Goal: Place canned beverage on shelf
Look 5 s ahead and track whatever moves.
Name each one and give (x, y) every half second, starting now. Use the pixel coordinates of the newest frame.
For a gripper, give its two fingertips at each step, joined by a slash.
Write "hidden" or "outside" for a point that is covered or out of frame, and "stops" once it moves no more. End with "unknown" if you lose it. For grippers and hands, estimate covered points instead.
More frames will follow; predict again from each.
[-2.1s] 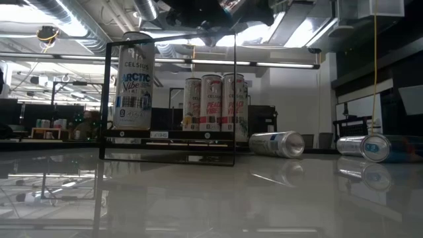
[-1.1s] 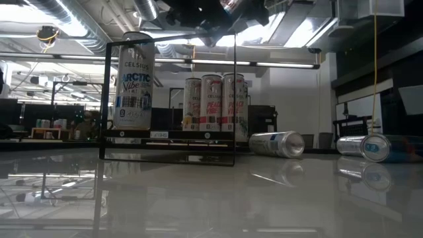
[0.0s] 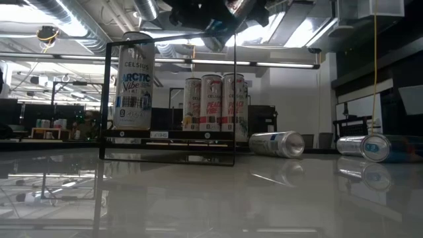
blue and silver Red Bull can: (227, 23) (222, 48) (215, 84) (220, 91) (221, 94) (221, 94) (221, 94) (221, 97) stops
robot's left gripper: (217, 28)/(231, 21) (178, 23)/(185, 12) (157, 36)/(162, 28) (158, 37)/(163, 28) (158, 37)/(163, 28) (158, 37)/(163, 28) (158, 37)/(163, 28) (158, 37)/(163, 28) (158, 37)/(163, 28) (158, 37)/(163, 28) (168, 27)/(175, 14)
robot's right gripper: (228, 2)/(230, 19) (220, 30)/(222, 43) (213, 71)/(211, 78) (220, 81)/(217, 88) (220, 81)/(217, 88) (220, 81)/(217, 88) (220, 81)/(217, 88) (220, 79)/(216, 88) (220, 78)/(217, 89) (221, 76)/(217, 87) (235, 44)/(231, 60)

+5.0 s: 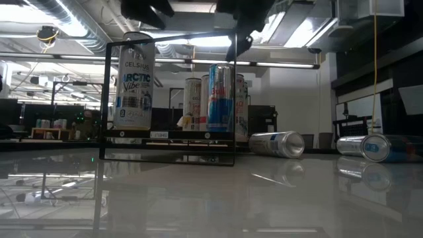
robot's left gripper: (167, 28)/(174, 15) (196, 36)/(197, 21) (201, 56)/(202, 51) (207, 75)/(208, 73) (210, 73)/(211, 72) (208, 75)/(209, 73) (203, 79)/(203, 77) (203, 77)/(204, 76) (203, 75)/(204, 73) (199, 60)/(200, 57) (200, 58)/(202, 55)
robot's right gripper: (234, 45)/(229, 61) (268, 53)/(260, 64) (266, 58)/(262, 72) (250, 73)/(246, 85) (239, 75)/(236, 86) (234, 74)/(234, 85) (232, 76)/(233, 85) (232, 76)/(233, 84) (232, 75)/(233, 84) (240, 75)/(239, 84) (261, 43)/(257, 56)

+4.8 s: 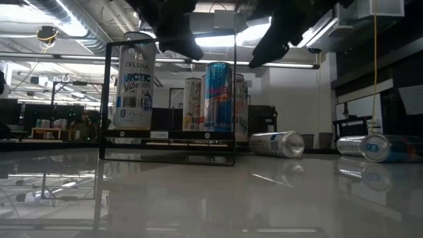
blue and silver Red Bull can: (218, 97) (218, 97) (218, 97) (218, 97) (218, 97) (217, 97) (217, 97) (216, 98) (215, 98) (215, 98) (206, 93)
robot's left gripper: (200, 58)/(202, 56) (205, 54)/(210, 46) (218, 36)/(228, 19) (218, 35)/(227, 18) (226, 55)/(233, 47) (220, 67)/(227, 62) (219, 68)/(228, 61) (213, 75)/(221, 69) (213, 81)/(220, 76) (215, 89)/(223, 86) (215, 86)/(220, 84)
robot's right gripper: (255, 55)/(251, 66) (265, 33)/(260, 47) (266, 34)/(261, 48) stops

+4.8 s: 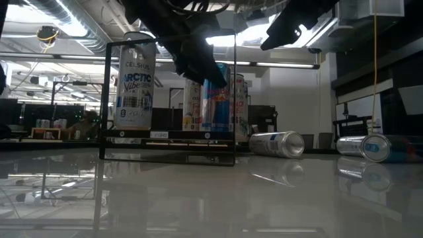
blue and silver Red Bull can: (215, 98) (192, 86) (169, 75) (175, 75) (181, 74) (176, 80) (170, 87) (171, 89) (172, 93) (172, 96) (170, 99)
white Celsius Arctic Vibe can: (135, 81) (135, 81) (135, 81) (132, 82) (129, 83) (129, 83) (129, 83) (129, 83) (94, 103) (49, 128) (23, 138)
robot's left gripper: (216, 89)/(222, 86) (201, 70)/(205, 66) (171, 67)/(174, 63) (177, 70)/(180, 63) (181, 64)/(185, 56) (172, 77)/(176, 72) (170, 79)/(174, 75) (170, 80)/(176, 74) (173, 91)/(179, 85) (173, 90)/(179, 84) (171, 92)/(175, 88)

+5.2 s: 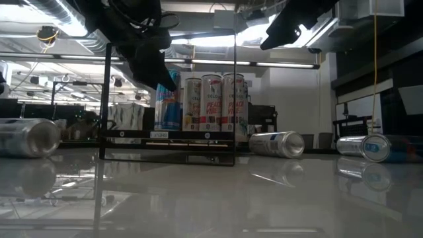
white Celsius Arctic Vibe can: (17, 138) (1, 138) stops
robot's left gripper: (170, 93)/(174, 89) (170, 93)/(174, 89) (170, 93)/(175, 86) (177, 70)/(184, 61) (181, 50)/(188, 39) (182, 49)/(189, 37) (184, 44)/(189, 31) stops
robot's right gripper: (267, 35)/(262, 49) (267, 35)/(262, 49) (267, 35)/(262, 49) (267, 35)/(262, 50) (269, 35)/(262, 50) (323, 52)/(309, 66) (388, 92)/(364, 99) (404, 124)/(377, 121) (403, 136)/(375, 130) (405, 153)/(377, 145) (400, 154)/(374, 147)

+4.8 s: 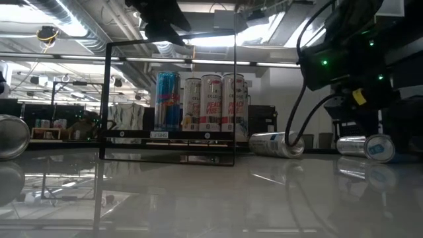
blue and silver Red Bull can: (401, 149) (385, 142) (368, 136) (339, 119) (257, 63) (215, 56) (208, 81) (205, 91) (202, 99) stops
robot's left gripper: (184, 44)/(189, 31) (184, 44)/(189, 31) (184, 45)/(189, 31) (184, 45)/(189, 31) (178, 29)/(181, 16) (172, 31)/(174, 17) (174, 29)/(175, 15) (180, 27)/(181, 12) (187, 31)/(188, 16) (196, 37)/(198, 23) (202, 55)/(205, 45)
robot's right gripper: (400, 153)/(376, 146) (396, 159)/(368, 152) (386, 157)/(366, 153) (321, 110)/(309, 112) (237, 39)/(236, 50) (208, 28)/(212, 39) (198, 58)/(204, 68) (193, 74)/(200, 84) (194, 75)/(200, 85) (192, 74)/(202, 88) (197, 65)/(206, 81)

